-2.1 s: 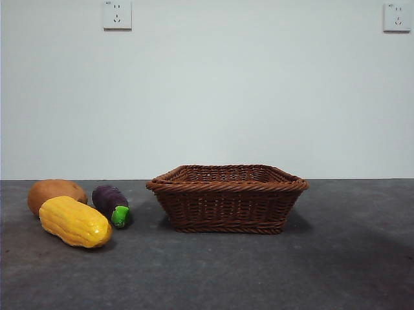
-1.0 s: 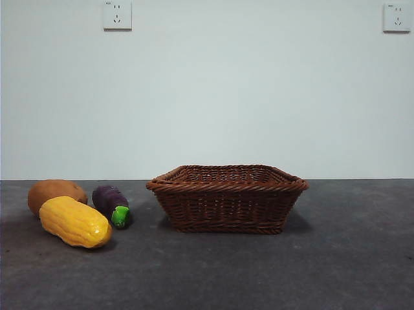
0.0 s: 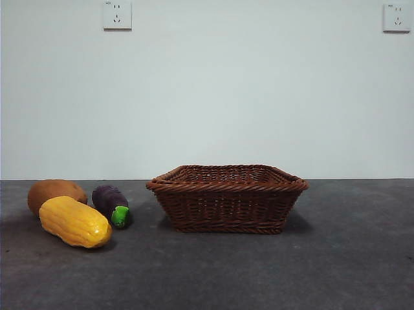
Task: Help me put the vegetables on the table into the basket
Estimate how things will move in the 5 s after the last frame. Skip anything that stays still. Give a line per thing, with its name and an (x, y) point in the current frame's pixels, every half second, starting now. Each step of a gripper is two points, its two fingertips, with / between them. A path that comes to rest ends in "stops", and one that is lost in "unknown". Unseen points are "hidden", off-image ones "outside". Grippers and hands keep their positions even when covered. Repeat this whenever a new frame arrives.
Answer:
brown wicker basket: (227, 198) (227, 198) (227, 198) (234, 198) (265, 94) (304, 12) (307, 10) (304, 7) (304, 6) (296, 29) (224, 100)
yellow corn cob: (75, 222) (75, 222) (75, 222) (75, 222) (75, 222) (75, 222) (75, 222) (75, 222) (66, 225) (72, 90) hidden
left gripper: outside outside outside outside (0, 84)/(52, 57) (26, 202)/(105, 173) (21, 223)/(103, 199) (8, 241)/(95, 216) (49, 236)/(85, 220) (55, 88)/(94, 85) outside
right gripper: outside (276, 92)/(324, 118) (253, 172)/(299, 185) (270, 186)/(279, 186) (283, 75)/(290, 74) outside outside outside outside outside (242, 75)/(251, 74)

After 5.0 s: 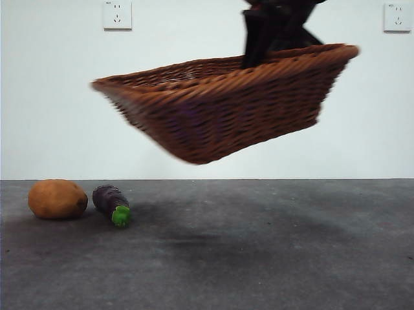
brown wicker basket: (224, 100) (217, 100) (247, 102) (313, 36) (337, 4) (346, 5) (350, 4) (351, 2) (349, 2) (336, 13) (293, 58)
yellow corn cob: hidden (206, 68) (243, 89) hidden hidden hidden hidden hidden hidden hidden hidden
brown potato: (57, 199) (57, 199) (57, 199) (57, 199) (57, 199) (57, 199) (57, 199) (57, 198) (58, 195) (63, 146) (84, 1)
left gripper: outside (197, 79)/(232, 59) (151, 16)/(181, 29) (87, 103)/(137, 88) (40, 112)/(80, 97) (4, 148)/(49, 132) (18, 180)/(74, 163) (34, 193)/(86, 176) (36, 206)/(80, 192) (39, 187)/(80, 179) outside
right gripper: (243, 75)/(251, 74) (239, 74)/(247, 73) (263, 81)/(271, 79) outside outside outside outside outside outside outside outside

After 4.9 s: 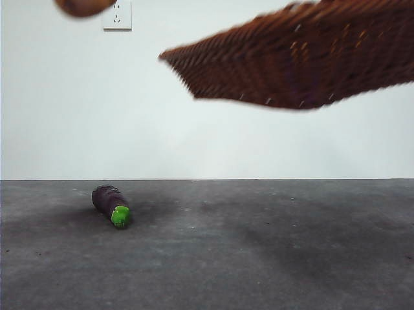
brown wicker basket: (307, 52) (239, 84) (238, 88) (288, 29) (322, 4) (332, 4) (336, 4) (321, 16) (295, 113) (251, 154) (223, 170)
brown potato: (84, 1) hidden hidden hidden hidden hidden hidden hidden (247, 110) (200, 131) (165, 145)
purple eggplant with green stem: (111, 205) (111, 205) (111, 205) (111, 205) (111, 205) (111, 205) (109, 206) (115, 85) (107, 12) (172, 64) (221, 113)
left gripper: outside (178, 80)/(204, 67) (171, 43)/(191, 15) (107, 59)/(144, 37) (91, 138)/(136, 126) (86, 196)/(133, 188) (96, 206)/(125, 202) (106, 82)/(131, 79) (99, 12)/(117, 8) (162, 68)/(182, 52) (206, 123)/(234, 89)
right gripper: outside (256, 74)/(264, 73) (255, 78)/(263, 77) outside outside outside outside outside (304, 103)/(313, 102) (272, 118)/(281, 116) (249, 129)/(258, 127)

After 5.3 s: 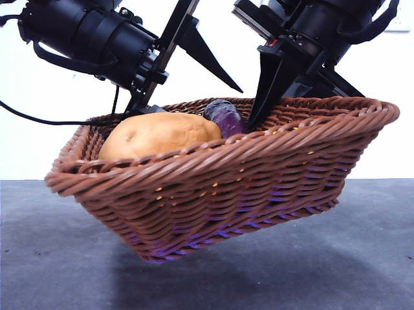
brown wicker basket: (221, 172) (226, 160) (267, 100) (348, 100) (351, 180) (349, 208) stops
yellow corn cob: (234, 168) (235, 154) (239, 94) hidden hidden hidden hidden hidden hidden hidden hidden
brown potato: (160, 145) (163, 132) (205, 76) (320, 81) (328, 161) (326, 188) stops
purple eggplant with green stem: (226, 123) (223, 142) hidden hidden hidden hidden hidden hidden hidden hidden hidden
left gripper: (207, 137)/(243, 92) (193, 82)/(219, 30) outside outside outside outside outside outside outside outside outside
right gripper: (248, 130)/(257, 129) (252, 122)/(261, 120) (291, 76)/(300, 75) (379, 76)/(387, 76) (377, 162)/(384, 162) (368, 191)/(399, 195) outside outside outside outside outside

